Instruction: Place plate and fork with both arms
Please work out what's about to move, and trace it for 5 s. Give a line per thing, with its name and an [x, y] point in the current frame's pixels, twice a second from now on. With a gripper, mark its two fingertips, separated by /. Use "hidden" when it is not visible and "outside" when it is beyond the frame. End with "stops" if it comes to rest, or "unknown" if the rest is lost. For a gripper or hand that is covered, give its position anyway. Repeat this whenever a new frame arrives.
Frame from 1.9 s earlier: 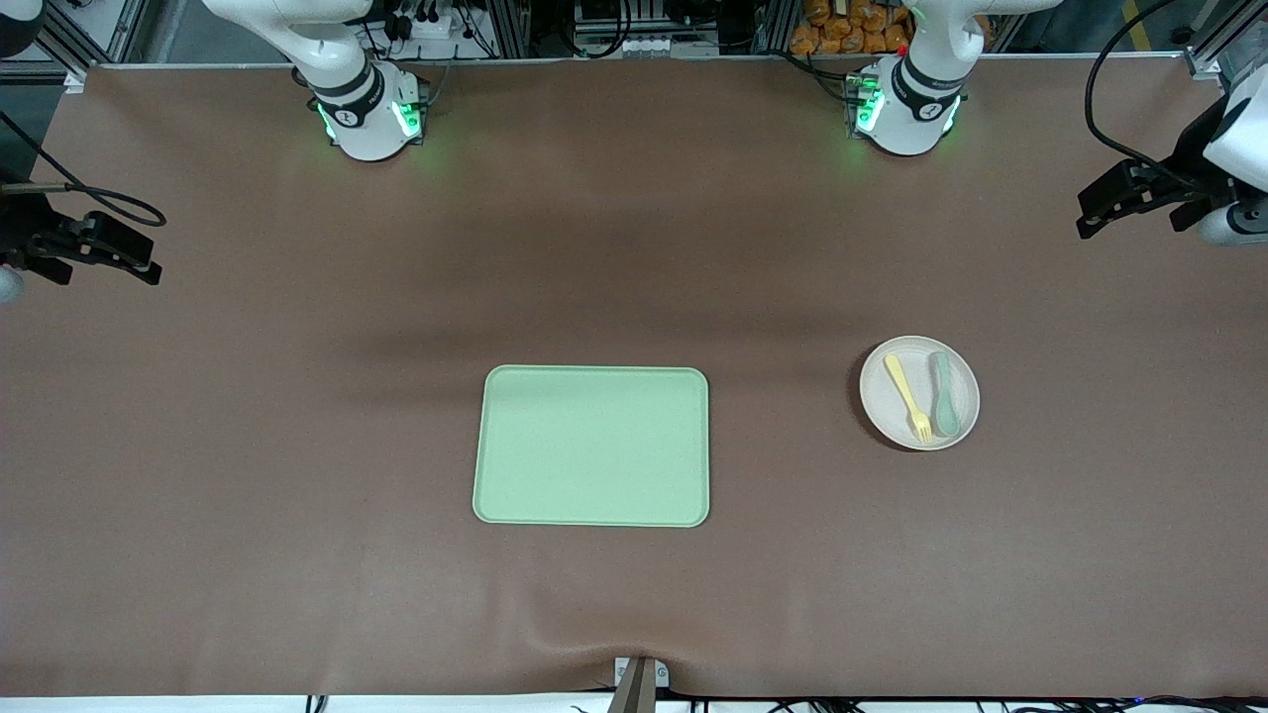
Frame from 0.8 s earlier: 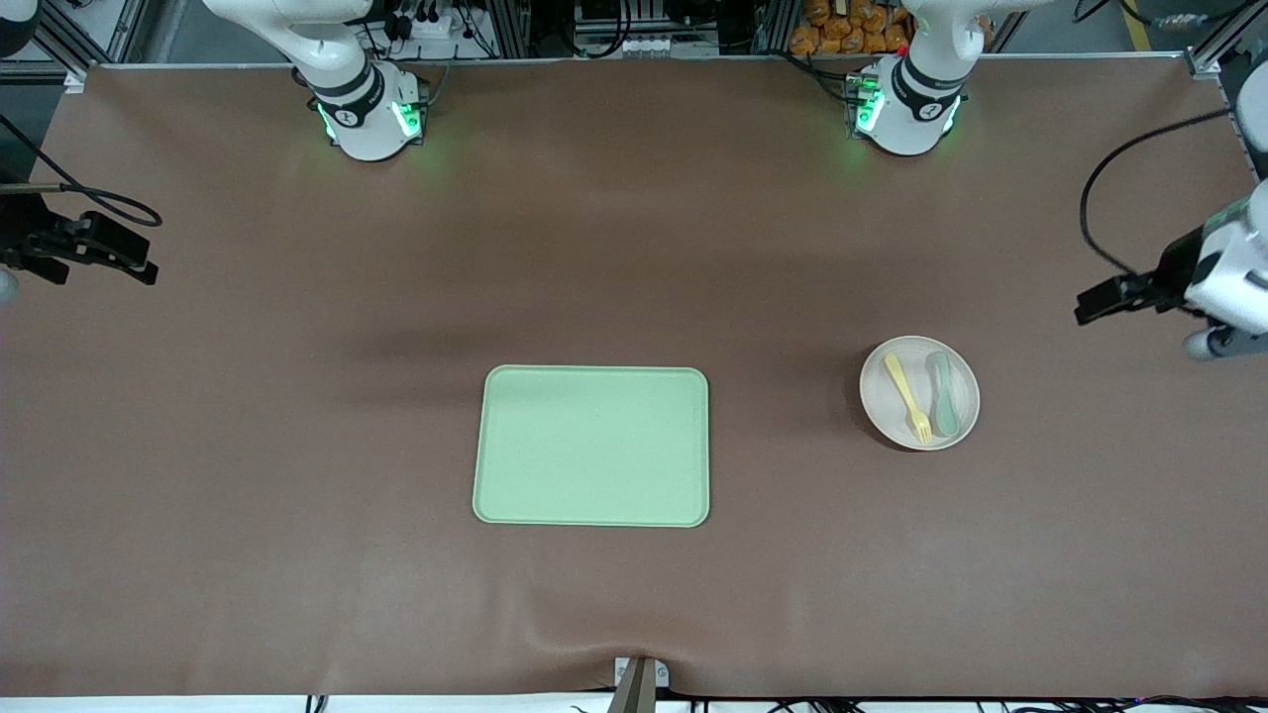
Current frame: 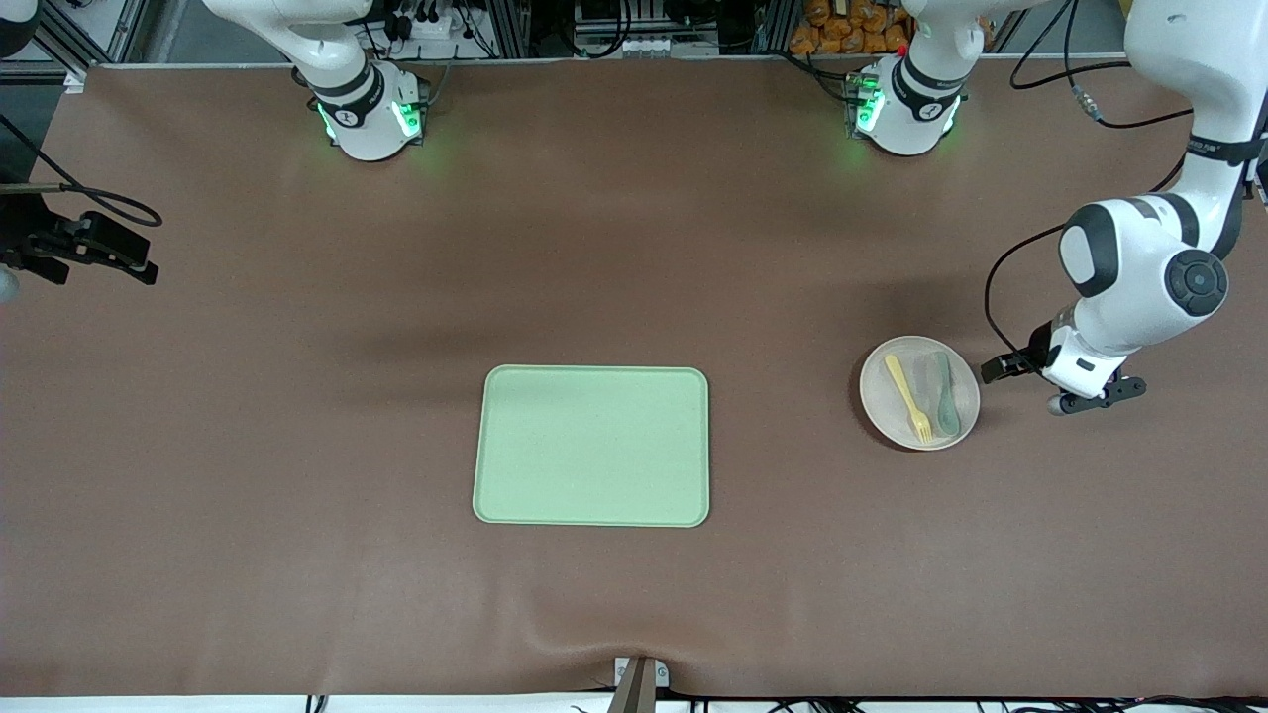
round beige plate: [919, 392] [919, 392] [919, 392] [916, 404] [892, 416] [806, 426] [721, 435] [652, 441] [628, 446] stops
yellow fork: [909, 398] [909, 398] [909, 398] [909, 411] [888, 424] [803, 433] [719, 441] [651, 447] [627, 452] stops
pale green spoon: [943, 396] [943, 396] [943, 396] [942, 405] [920, 415] [837, 426] [754, 438] [685, 445] [659, 451] stops
robot's left gripper: [986, 379]/[1025, 368] [972, 387]/[999, 377] [964, 389]/[987, 379] [960, 389]/[972, 384] [946, 393]/[948, 392] [880, 407]/[882, 407] [788, 420]/[791, 420] [708, 433]/[710, 433] [687, 437]/[689, 437] [686, 445]/[689, 445] [677, 447]/[693, 448]

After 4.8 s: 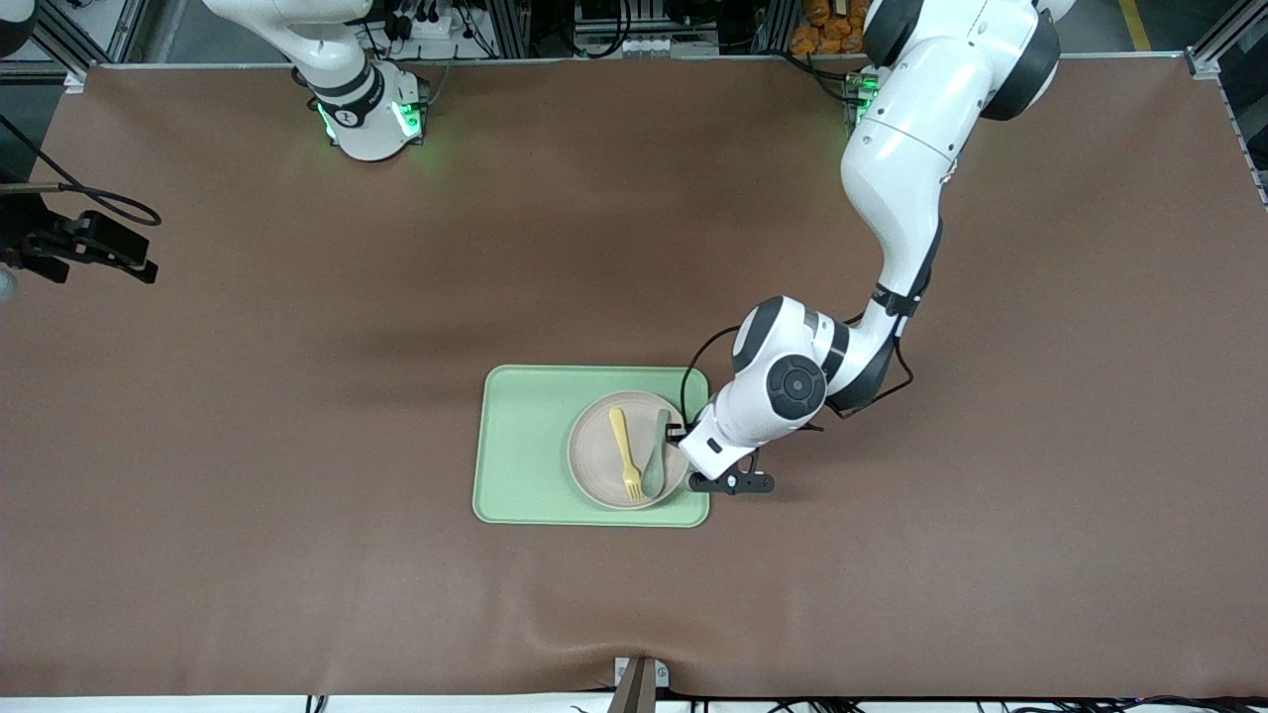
robot's left gripper: [684, 444]/[687, 445] [669, 453]/[706, 455] [797, 447]/[861, 445] [1010, 372]/[1089, 366] [1079, 299]/[1163, 292] [1087, 289]/[1172, 280] [1080, 284]/[1163, 276] stops
robot's right gripper: [69, 275]/[152, 276] [82, 276]/[162, 275] [160, 302]/[235, 291] [290, 376]/[360, 356] [439, 439]/[503, 410] [523, 484]/[578, 456] [554, 470]/[604, 446] [573, 461]/[616, 439] [579, 459]/[619, 438] [581, 457]/[619, 438] [594, 455]/[616, 444]

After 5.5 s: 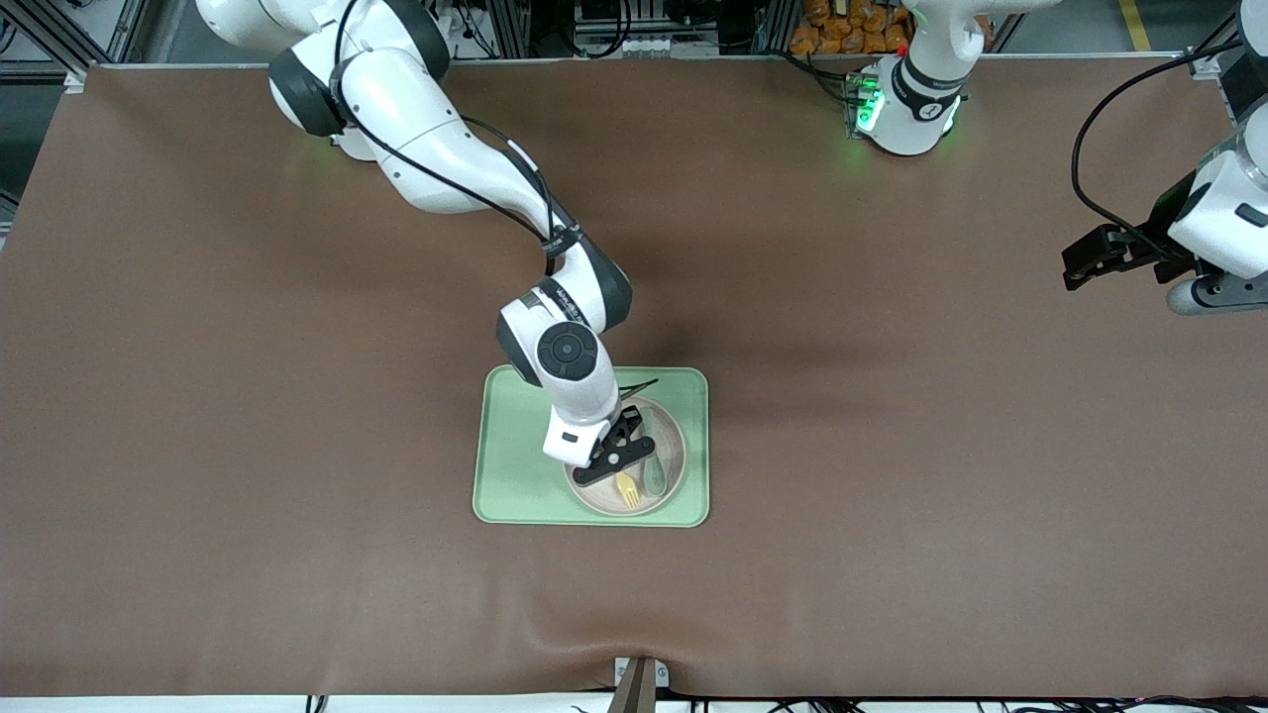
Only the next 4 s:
yellow fork: [616, 463] [581, 465] [547, 466] [512, 467] stops
robot's left gripper: [1071, 283]/[1154, 276] [1069, 274]/[1151, 267] [1060, 268]/[1141, 262] [1053, 268]/[1134, 262] stops
robot's right gripper: [599, 451]/[610, 447] [598, 452]/[610, 448] [508, 475]/[520, 474] [507, 451]/[518, 453] [491, 439]/[526, 444] [415, 451]/[477, 464] [207, 453]/[278, 453] [85, 359]/[165, 353] [79, 264]/[160, 258]

